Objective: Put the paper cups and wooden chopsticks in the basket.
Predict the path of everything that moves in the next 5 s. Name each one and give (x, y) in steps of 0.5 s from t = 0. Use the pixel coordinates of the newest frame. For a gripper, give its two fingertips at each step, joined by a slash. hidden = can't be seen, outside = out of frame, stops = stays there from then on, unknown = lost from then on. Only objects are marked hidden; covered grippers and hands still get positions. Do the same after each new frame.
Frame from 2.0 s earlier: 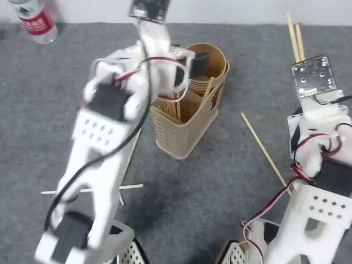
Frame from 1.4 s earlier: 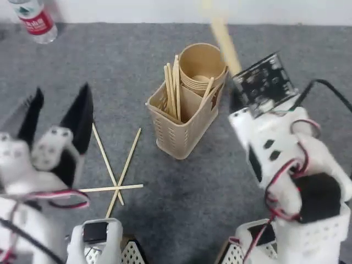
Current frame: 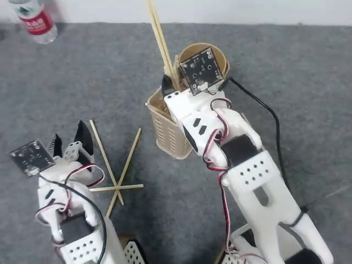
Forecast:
wooden chopstick: (107, 162) (107, 162) (107, 162) (107, 162) (107, 162) (105, 163) (100, 164) (99, 164) (99, 164) (94, 158) (79, 128)
wooden chopstick: (92, 190) (92, 190) (92, 190) (92, 190) (92, 190) (92, 190) (92, 191) (92, 191) (92, 191) (88, 187) (87, 197)
wooden chopstick: (267, 155) (267, 155) (267, 155) (267, 155) (267, 155) (267, 155) (267, 155) (267, 155) (267, 154) (273, 149) (272, 119)
wooden chopstick: (168, 63) (167, 91) (166, 114) stops
wooden chopstick: (171, 67) (169, 95) (168, 118) stops
left gripper: (57, 133)/(81, 120) (63, 134)/(90, 123) (70, 133)/(97, 124) (74, 131)/(102, 128) (79, 136)/(106, 135) (85, 137)/(105, 137) (92, 136)/(98, 136) (93, 136)/(98, 136) (93, 136)/(98, 136) (89, 128)/(93, 128) (72, 97)/(78, 96)
right gripper: (166, 75)/(177, 74) (222, 96)/(245, 93) (272, 117)/(304, 113) (281, 127)/(310, 125) (286, 131)/(313, 131) (286, 137)/(311, 135) (281, 144)/(304, 136) (263, 155)/(284, 144) (259, 154)/(272, 148) (268, 148)/(274, 145) (268, 120)/(274, 116)

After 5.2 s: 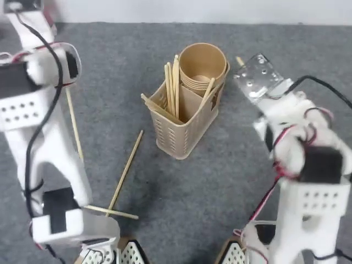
wooden chopstick: (71, 111) (58, 86) (59, 95) (106, 101) (139, 101) (158, 101) (166, 101) stops
wooden chopstick: (269, 101) (196, 67) (173, 68) (193, 93) (201, 103) stops
left gripper: (64, 80)/(69, 79) (31, 54)/(39, 51) (27, 71)/(37, 67) (84, 83)/(92, 79) (118, 69)/(132, 67) (130, 46)/(156, 46) (125, 68)/(149, 73) (107, 120)/(121, 131) (90, 173)/(94, 190) (83, 197)/(83, 211) (82, 197)/(82, 204)
right gripper: (265, 103)/(272, 100) (192, 71)/(200, 68) (170, 73)/(178, 70) (201, 92)/(226, 87) (221, 109)/(253, 102) (230, 126)/(260, 118) (233, 134)/(261, 125) (232, 135)/(259, 127) (231, 137)/(258, 129) stops

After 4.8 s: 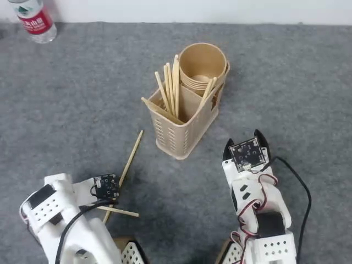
beige plastic basket: (187, 112) (187, 112) (187, 112) (187, 112) (187, 112) (187, 112) (184, 110) (180, 108) (175, 106) (177, 107) (184, 109)
stack of brown paper cups: (202, 71) (202, 71) (202, 71) (202, 71) (202, 71) (202, 71) (195, 71) (184, 70) (172, 69) (177, 69) (193, 70)
wooden chopstick: (166, 101) (166, 101) (166, 101) (166, 101) (166, 101) hidden hidden hidden (142, 106) (150, 103) (161, 100)
wooden chopstick: (89, 205) (88, 195) (88, 185) (83, 133) (64, 70) (123, 57) (165, 72) (157, 86) (149, 101) (159, 106) (181, 104)
wooden chopstick: (201, 103) (201, 103) (201, 103) (201, 103) (201, 103) (201, 103) (191, 105) (173, 106) (156, 108) (163, 107) (187, 104)
wooden chopstick: (166, 114) (166, 114) (166, 114) (166, 114) (166, 114) (166, 114) (161, 115) (154, 116) (146, 117) (150, 116) (162, 115)
wooden chopstick: (168, 118) (168, 118) (168, 118) (168, 118) (168, 118) (168, 118) (164, 118) (157, 119) (150, 120) (155, 120) (167, 118)
left gripper: (83, 200)/(83, 208) (80, 191)/(81, 198) (78, 182)/(79, 188) (72, 132)/(77, 136) (68, 76)/(75, 76) (128, 64)/(135, 63) (159, 74)/(168, 76) (142, 86)/(154, 91) (125, 99)/(141, 106) (109, 108)/(130, 114) (94, 117)/(119, 119)

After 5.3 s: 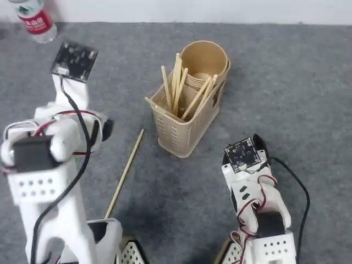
wooden chopstick: (123, 175) (123, 175) (123, 175) (117, 157) (111, 139) (93, 119) (66, 109) (135, 67) (164, 54) (166, 88) (167, 102)
wooden chopstick: (169, 114) (169, 114) (169, 114) (169, 114) (169, 114) (169, 114) (169, 114) (169, 114) (169, 114) (173, 103) (175, 98)
left gripper: (85, 122)/(113, 122) (99, 147)/(122, 148) (113, 173)/(132, 174) (109, 157)/(123, 158) (105, 141)/(114, 142) (89, 128)/(96, 129) (65, 112)/(72, 107) (133, 67)/(140, 64) (163, 56)/(171, 54) (138, 63)/(152, 63) (108, 90)/(127, 90)

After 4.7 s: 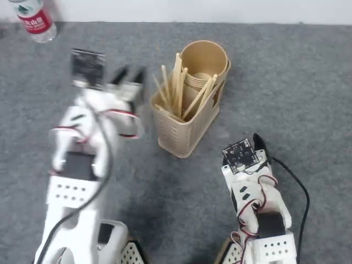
beige plastic basket: (189, 110) (189, 110) (189, 110) (188, 109) (187, 109) (188, 109) (188, 109) (182, 109) (175, 108) (173, 104) (173, 100)
stack of brown paper cups: (203, 70) (203, 70) (203, 70) (201, 69) (199, 69) (202, 70) (202, 70) (197, 75) (193, 79) (192, 85) (193, 83)
wooden chopstick: (168, 98) (168, 98) (168, 98) (168, 98) hidden (169, 97) (169, 97) (164, 98) (158, 99) (155, 97) (155, 93)
wooden chopstick: (194, 103) (194, 103) (194, 103) (192, 103) (191, 103) (193, 103) (193, 103) (181, 106) (169, 109) (163, 111) (160, 108)
wooden chopstick: (167, 102) (167, 102) (167, 102) (167, 102) hidden (167, 99) (168, 99) (158, 101) (149, 104) (146, 101) (140, 92)
wooden chopstick: (201, 102) (201, 102) (201, 102) (200, 102) (198, 101) (201, 102) (201, 102) (188, 106) (175, 110) (167, 113) (165, 110)
wooden chopstick: (175, 98) (175, 98) (175, 98) (175, 98) hidden (174, 97) (174, 97) (167, 96) (160, 94) (158, 93) (160, 97)
wooden chopstick: (174, 118) (174, 118) (174, 118) (173, 117) (172, 117) (173, 117) (173, 117) (164, 114) (154, 112) (154, 111) (156, 109)
left gripper: (128, 65)/(145, 67) (95, 106)/(115, 104) (134, 90)/(162, 93) (157, 87)/(177, 93) (167, 73)/(185, 79) (144, 55)/(165, 58) (138, 84)/(158, 91) (133, 85)/(149, 93) (128, 86)/(141, 94) (130, 84)/(139, 90) (126, 68)/(141, 72)

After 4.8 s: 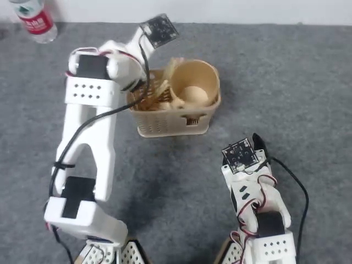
stack of brown paper cups: (194, 87) (190, 76) (190, 76) (191, 77) (190, 81) (189, 86) (194, 86) (196, 86) (194, 88) (198, 88) (197, 86)
wooden chopstick: (158, 96) (150, 89) (150, 89) (152, 95) (154, 103) (153, 104) (155, 105) (156, 105) (157, 108) (159, 108) (158, 106)
wooden chopstick: (162, 112) (156, 103) (156, 103) (156, 103) (157, 105) (157, 107) (159, 106) (160, 105) (160, 108) (163, 107) (162, 105)
wooden chopstick: (144, 98) (134, 83) (134, 81) (134, 81) hidden (150, 102) (150, 101) (151, 101) (151, 106) (153, 105) (155, 104)
wooden chopstick: (167, 114) (163, 103) (163, 103) (164, 104) (163, 106) (161, 108) (163, 108) (164, 108) (164, 112) (167, 110) (167, 110)
wooden chopstick: (161, 94) (158, 102) (158, 102) (159, 103) (158, 104) (156, 107) (157, 107) (158, 107) (158, 110) (161, 109) (161, 108)
wooden chopstick: (157, 112) (153, 105) (153, 105) (154, 105) (153, 107) (152, 109) (153, 108) (153, 108) (154, 111) (157, 111) (157, 110)
left gripper: (134, 81)/(142, 85) (113, 47)/(138, 53) (116, 75)/(143, 80) (126, 85)/(145, 90) (130, 82)/(139, 85) (129, 82)/(137, 85) (135, 81)/(142, 83) (135, 79)/(143, 81) (136, 86)/(144, 89) (129, 78)/(143, 81) (79, 45)/(119, 49)

